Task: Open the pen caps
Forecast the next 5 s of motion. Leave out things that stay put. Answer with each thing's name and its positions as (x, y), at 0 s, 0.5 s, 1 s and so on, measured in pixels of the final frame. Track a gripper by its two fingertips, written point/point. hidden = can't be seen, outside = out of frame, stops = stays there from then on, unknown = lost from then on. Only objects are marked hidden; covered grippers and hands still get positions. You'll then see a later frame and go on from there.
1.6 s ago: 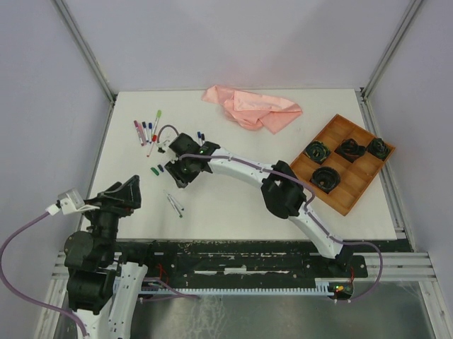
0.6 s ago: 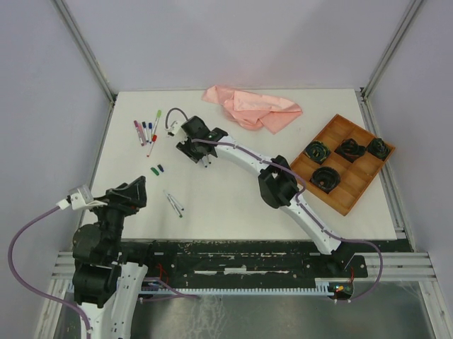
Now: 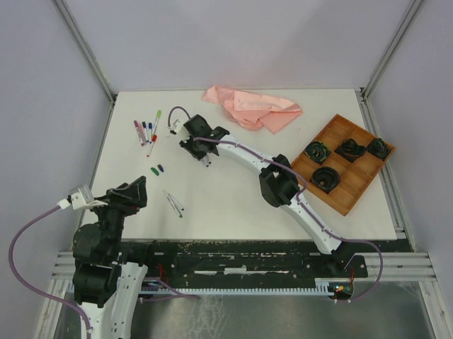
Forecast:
white pen body (light blue pen): (201, 157) (207, 166) (222, 179) (244, 193) (245, 192) (245, 191) (241, 183) (235, 186) (233, 188) stops
light blue pen cap: hidden hidden (211, 172) (232, 186) (233, 185) (233, 185) (230, 174) (223, 174) hidden hidden hidden
robot's left gripper: (127, 182)/(143, 175) (131, 182)/(146, 176) (145, 180)/(158, 176) (167, 181)/(177, 176) (176, 184)/(185, 179) (181, 185)/(188, 180) (190, 183)/(195, 179) (203, 176)/(208, 173) (217, 170)/(220, 170) (225, 172)/(225, 172) (227, 173)/(227, 173)
robot's right gripper: (195, 156)/(197, 152) (198, 159)/(199, 157) (232, 187)/(233, 186) (251, 196)/(252, 194) (250, 197)/(253, 193) (252, 194)/(252, 194) (248, 187)/(248, 187) (239, 191)/(239, 191) (237, 194)/(237, 194) (237, 194)/(237, 194) (235, 199)/(236, 196)

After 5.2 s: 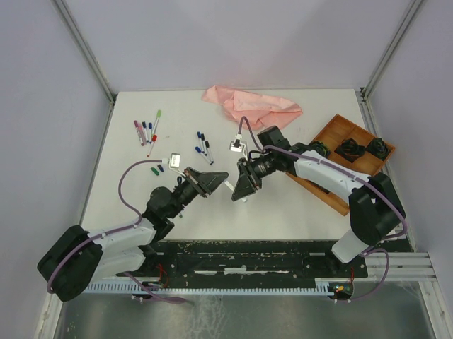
white pen body (light blue pen): (234, 189) (233, 188) (233, 192) (236, 192) (239, 192) (239, 192) (239, 192) (239, 192) (239, 192) (228, 196) (201, 192)
light blue pen cap: hidden hidden (176, 131) hidden hidden hidden hidden (166, 165) stops
robot's left gripper: (227, 173)/(227, 173) (225, 167)/(225, 167) (175, 124)/(175, 124) (174, 165)/(175, 165) (168, 162)/(168, 162) (166, 161)/(167, 161) (164, 164)/(167, 163) (163, 165)/(167, 162) (162, 158)/(167, 154) (155, 151)/(166, 145) (119, 169)/(139, 161)
robot's right gripper: (232, 198)/(233, 196) (229, 194)/(229, 194) (231, 199)/(231, 199) (237, 198)/(237, 198) (238, 198)/(238, 198) (239, 198)/(239, 198) (239, 198)/(239, 198) (239, 198)/(239, 198) (239, 198)/(239, 198) (232, 202)/(232, 202) (198, 197)/(198, 197)

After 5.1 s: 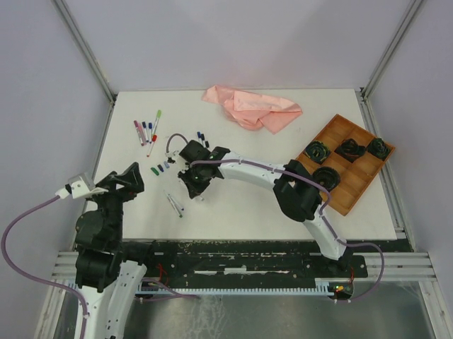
white pen body (dark blue pen): hidden (205, 157) (205, 157) (205, 157) hidden (205, 157) (204, 157) (204, 157) (210, 167) (224, 180) (232, 179)
dark blue pen cap: hidden (197, 150) (197, 150) (197, 150) hidden hidden hidden (194, 153) (201, 162) (213, 175) (221, 172)
robot's right gripper: (193, 195)/(193, 195) (185, 195)/(186, 194) (184, 196)/(188, 193) (182, 195)/(187, 191) (193, 172)/(198, 166) (202, 159)/(206, 153) (205, 158)/(208, 154) (207, 159)/(207, 158) (216, 173)/(217, 172) (232, 187)/(233, 184) (233, 186)/(233, 186)

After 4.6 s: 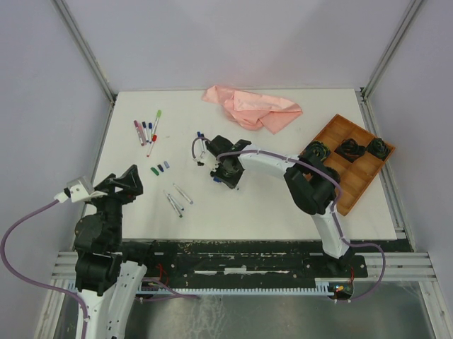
white pen body (dark blue pen): (228, 184) (234, 177) (239, 170) (234, 174) (234, 175) (234, 176) (234, 177) (235, 178) (232, 177) (230, 180) (235, 183)
dark blue pen cap: (217, 179) (223, 170) (228, 160) (224, 162) (225, 163) (226, 165) (226, 166) (227, 167) (208, 147) (185, 129) hidden
robot's left gripper: (114, 173)/(133, 164) (140, 167)/(158, 164) (180, 167)/(185, 171) (213, 168)/(216, 172) (222, 161)/(225, 163) (226, 159)/(228, 160) (227, 160)/(227, 160) (230, 161)/(230, 162) (224, 157)/(225, 157) (173, 109)/(174, 109) (181, 147)/(182, 147)
robot's right gripper: (231, 187)/(233, 184) (236, 188)/(236, 188) (242, 173)/(242, 173) (237, 177)/(237, 177) (237, 177)/(237, 177) (236, 179)/(236, 179) (235, 180)/(235, 180) (232, 184)/(232, 182) (227, 183)/(227, 183) (225, 188)/(225, 188) (231, 188)/(231, 188)

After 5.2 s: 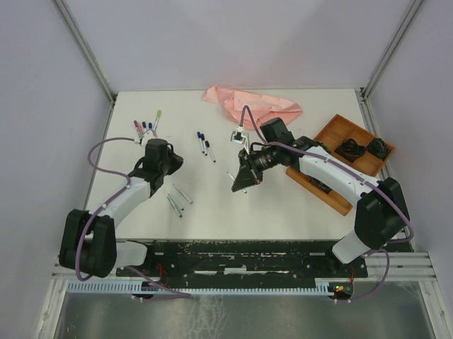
white pen body (dark blue pen): (237, 182) (237, 182) (238, 182) (238, 182) (238, 182) (238, 182) (238, 182) (235, 181) (213, 178) (200, 174) (193, 180)
robot's left gripper: (179, 160)/(180, 159) (173, 156)/(175, 155) (173, 160)/(174, 160) (171, 162)/(173, 161) (170, 163)/(173, 161) (168, 161)/(173, 158) (166, 152)/(174, 147) (163, 149)/(178, 145) (147, 159)/(165, 154) (132, 160)/(152, 153) (128, 161)/(149, 153)
robot's right gripper: (233, 188)/(233, 188) (234, 188)/(234, 188) (234, 188)/(234, 188) (234, 188)/(234, 188) (234, 188)/(234, 188) (234, 188)/(234, 188) (234, 187)/(234, 187) (235, 187)/(235, 187) (212, 184)/(212, 184) (200, 179)/(200, 179) (195, 186)/(195, 185)

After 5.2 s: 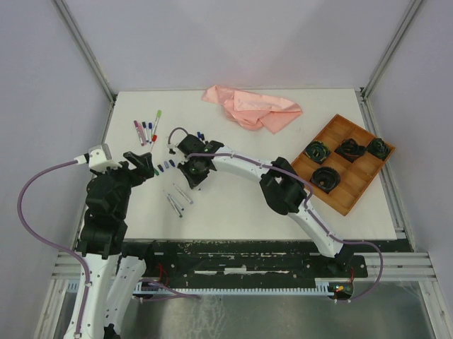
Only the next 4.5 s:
white pen with black cap: (210, 151) (210, 151) hidden (210, 151) (210, 151) (210, 151) (221, 152) (242, 166) (251, 175) (251, 177)
robot's left gripper: (128, 161)/(148, 153) (127, 161)/(147, 153) (127, 161)/(148, 153) (126, 160)/(147, 152) (126, 161)/(146, 153) (126, 161)/(147, 153) (126, 161)/(147, 153) (127, 160)/(147, 153) (127, 160)/(147, 153) (155, 158)/(173, 155)
robot's right gripper: (192, 186)/(194, 185) (187, 188)/(191, 185) (185, 182)/(190, 179) (201, 157)/(207, 152) (209, 153)/(213, 148) (212, 157)/(215, 153) (222, 153)/(223, 152) (251, 175)/(252, 173) (254, 179)/(257, 176) (253, 179)/(253, 179)

